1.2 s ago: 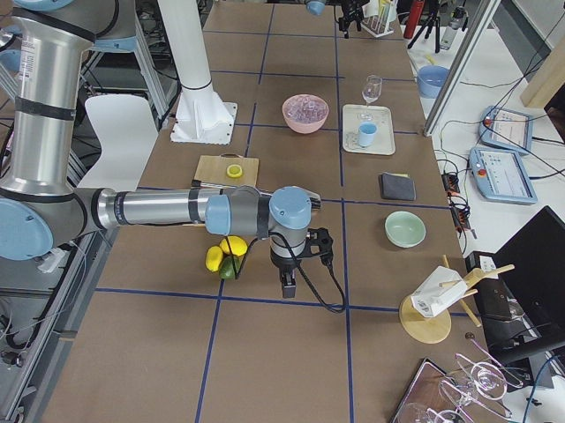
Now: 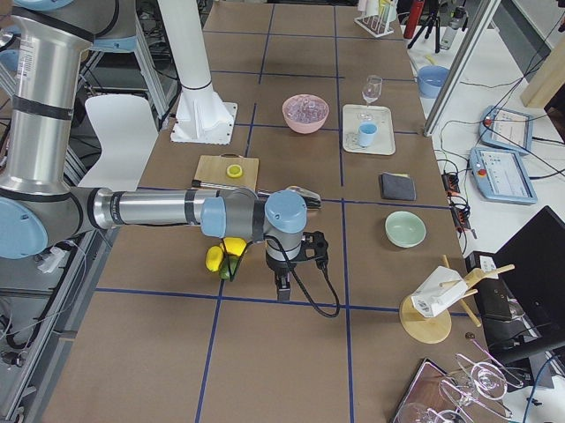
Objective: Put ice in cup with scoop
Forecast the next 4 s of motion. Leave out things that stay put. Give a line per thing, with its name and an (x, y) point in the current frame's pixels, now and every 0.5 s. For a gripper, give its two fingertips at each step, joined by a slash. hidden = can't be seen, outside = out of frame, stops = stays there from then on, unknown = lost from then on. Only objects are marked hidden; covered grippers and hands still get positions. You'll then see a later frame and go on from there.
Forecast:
robot's left gripper: outside/(329, 3) outside outside outside outside outside stops

